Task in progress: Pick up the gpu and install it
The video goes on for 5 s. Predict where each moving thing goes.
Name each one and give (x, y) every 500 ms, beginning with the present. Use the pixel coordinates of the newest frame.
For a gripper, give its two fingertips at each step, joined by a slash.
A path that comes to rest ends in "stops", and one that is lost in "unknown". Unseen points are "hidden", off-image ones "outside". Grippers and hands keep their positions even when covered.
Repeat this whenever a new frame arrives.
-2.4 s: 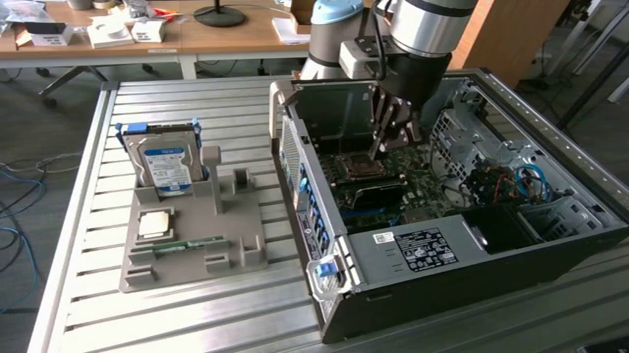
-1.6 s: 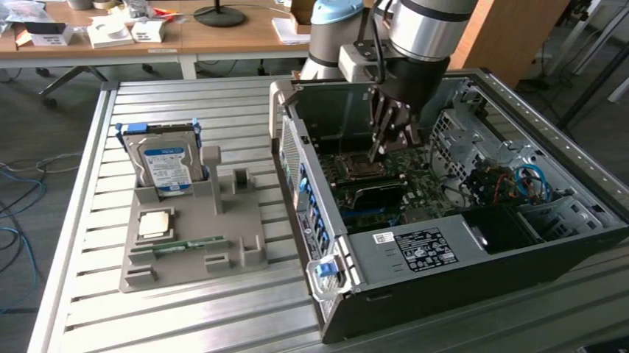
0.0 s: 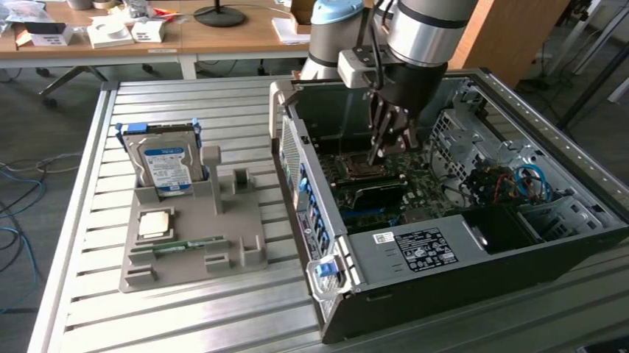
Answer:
robot gripper: (370, 165)/(371, 162) (369, 166)/(371, 163) (368, 167)/(370, 165) (367, 169)/(369, 166) (366, 170)/(368, 167) (366, 171)/(368, 168) (366, 172)/(367, 169) stops

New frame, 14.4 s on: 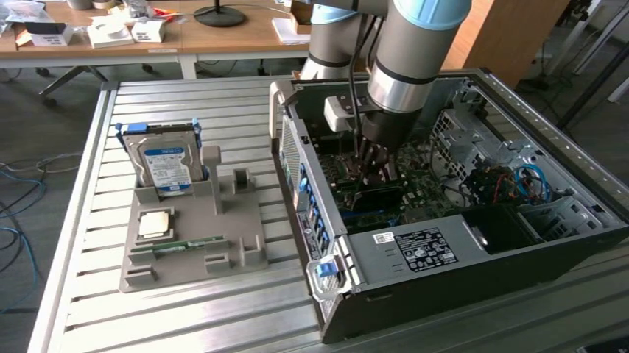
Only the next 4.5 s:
robot gripper: (357, 189)/(359, 186) (357, 186)/(359, 183) (359, 181)/(361, 178) (361, 176)/(363, 174) (362, 170)/(364, 167) (364, 165)/(366, 162) (365, 162)/(367, 159) (367, 160)/(369, 157) (370, 159)/(372, 156) (374, 159)/(375, 156)

